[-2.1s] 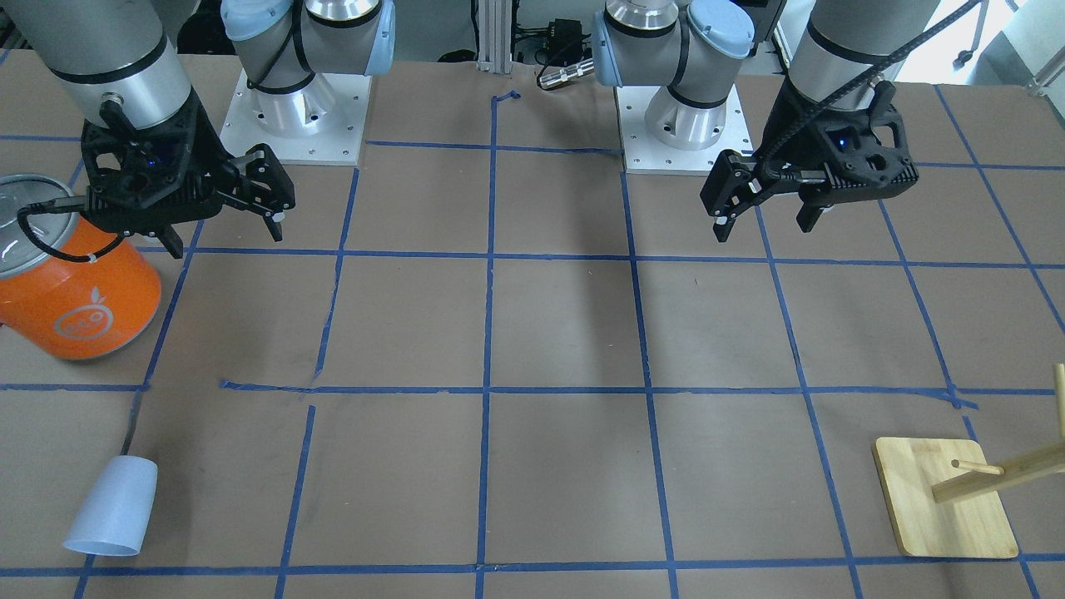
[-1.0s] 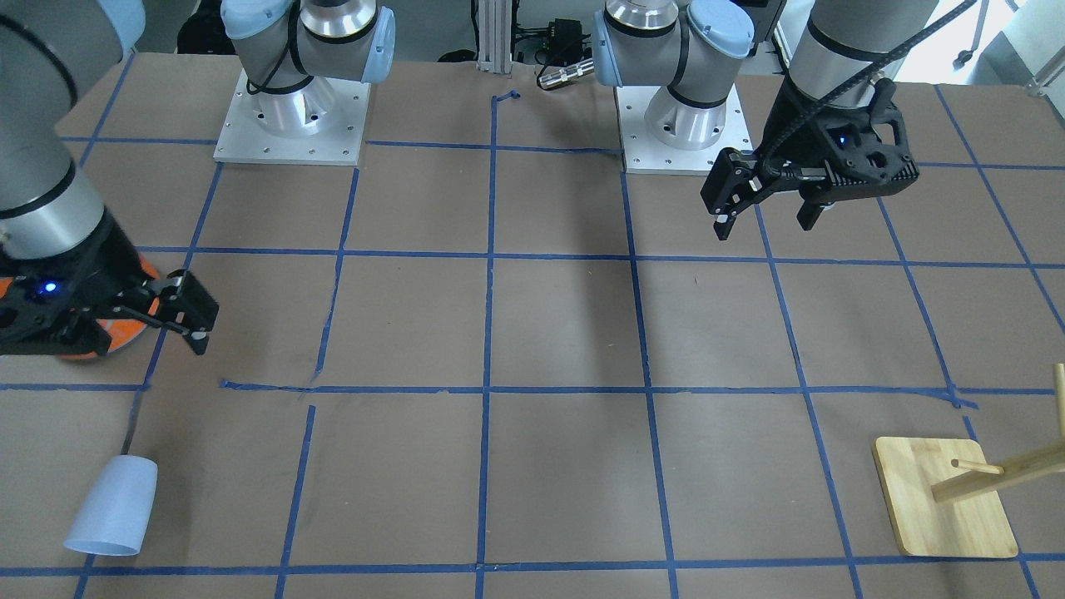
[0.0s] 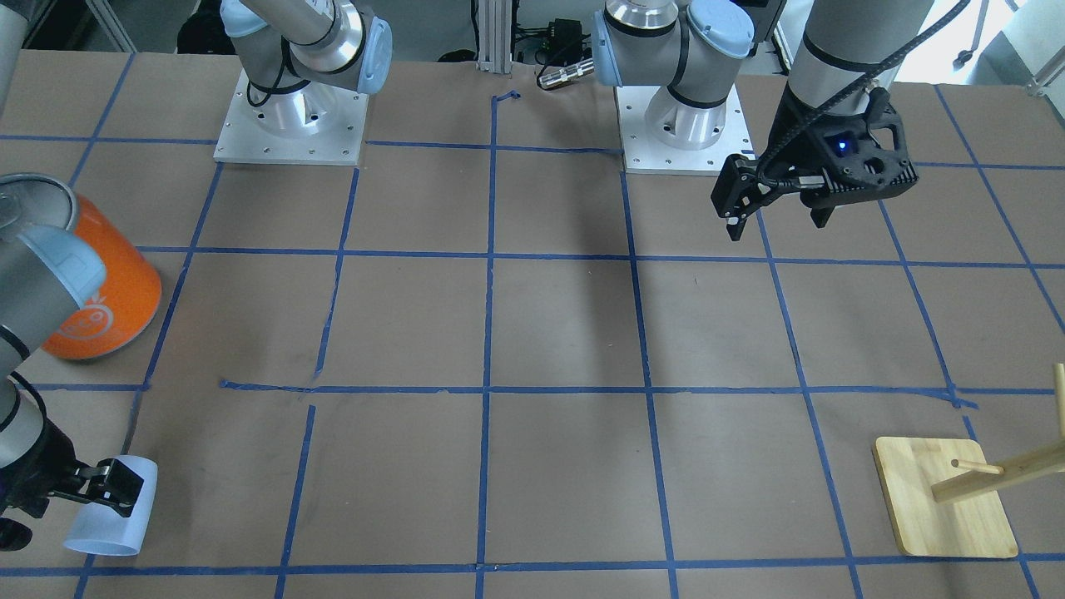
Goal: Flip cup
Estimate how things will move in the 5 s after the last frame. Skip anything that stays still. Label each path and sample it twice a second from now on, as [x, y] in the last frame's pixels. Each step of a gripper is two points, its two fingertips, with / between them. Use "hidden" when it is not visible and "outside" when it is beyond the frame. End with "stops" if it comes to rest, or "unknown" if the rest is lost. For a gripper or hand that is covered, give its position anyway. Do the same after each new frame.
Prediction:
light blue cup: [113, 507] [113, 507] [113, 507] [116, 502] [122, 491] [147, 474] [236, 456] [371, 433] [469, 404] [505, 401] [529, 402]
robot's left gripper: [812, 224]/[735, 237] [811, 225]/[735, 238] [812, 226]/[735, 239] [815, 227]/[738, 240] [819, 227]/[742, 241] [820, 230]/[743, 244] [831, 225]/[755, 241] [894, 228]/[819, 245] [901, 231]/[826, 246] [896, 219]/[821, 233] [882, 212]/[809, 226]
robot's right gripper: [127, 510]/[48, 510] [134, 517]/[59, 517] [139, 529]/[64, 530] [157, 531]/[86, 534] [149, 526]/[112, 528] [156, 490]/[138, 491] [258, 471]/[240, 477] [395, 435]/[380, 445] [505, 400]/[496, 413] [534, 393]/[532, 408] [552, 399]/[552, 413]

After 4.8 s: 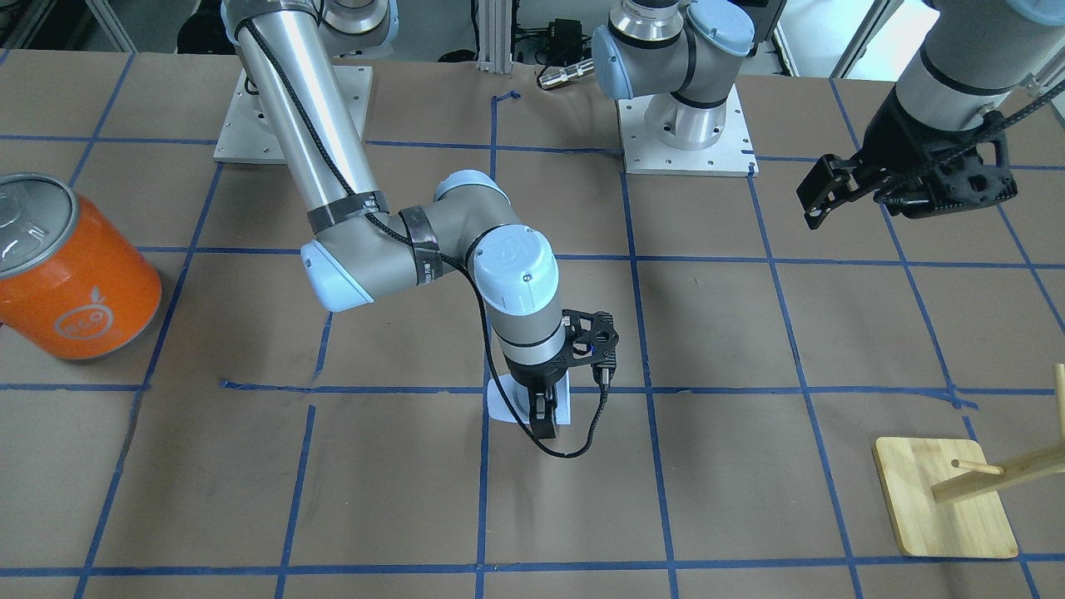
light blue cup: [529, 399] [529, 407] [537, 409] [545, 411] stops
robot's left gripper: [885, 210]/[812, 224] [879, 215]/[807, 228] [873, 212]/[801, 225] [866, 218]/[795, 230] [869, 230]/[796, 240] [819, 282]/[749, 286] [713, 359]/[652, 354] [649, 401]/[596, 395] [611, 412]/[563, 405] [580, 408]/[534, 401] [554, 410]/[535, 408]
robot's right gripper: [549, 395]/[549, 410] [550, 403]/[550, 417] [550, 397]/[550, 423] [547, 381]/[546, 437] [542, 382]/[538, 439] [497, 370]/[478, 434] [371, 333]/[324, 399] [304, 287]/[227, 336] [298, 232]/[208, 260] [304, 223]/[212, 239] [297, 228]/[202, 242]

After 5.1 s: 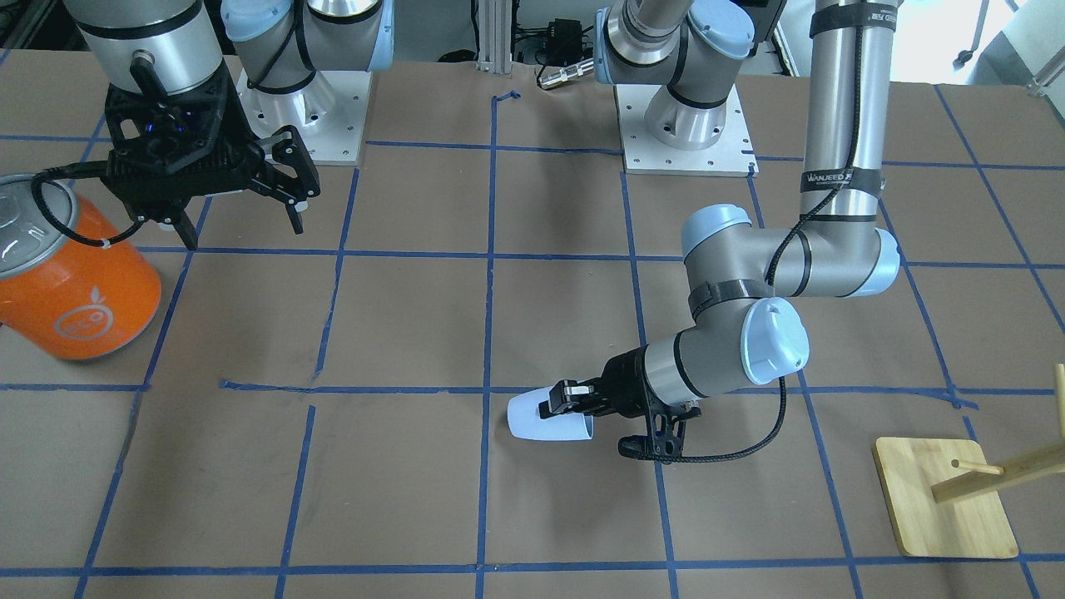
light blue cup: [551, 414] [627, 440] [702, 466] [761, 485] [762, 482] [761, 477] stops
robot's left gripper: [552, 413]/[539, 412] [574, 438]/[571, 439] [653, 466]/[649, 467] [740, 488]/[735, 488] [742, 488]/[738, 488] [734, 478]/[730, 478] [735, 475]/[727, 475] [770, 452]/[706, 449] [812, 365]/[731, 369] [807, 248]/[725, 256] [783, 241]/[704, 246]
robot's right gripper: [295, 229]/[200, 244] [278, 231]/[181, 243] stops

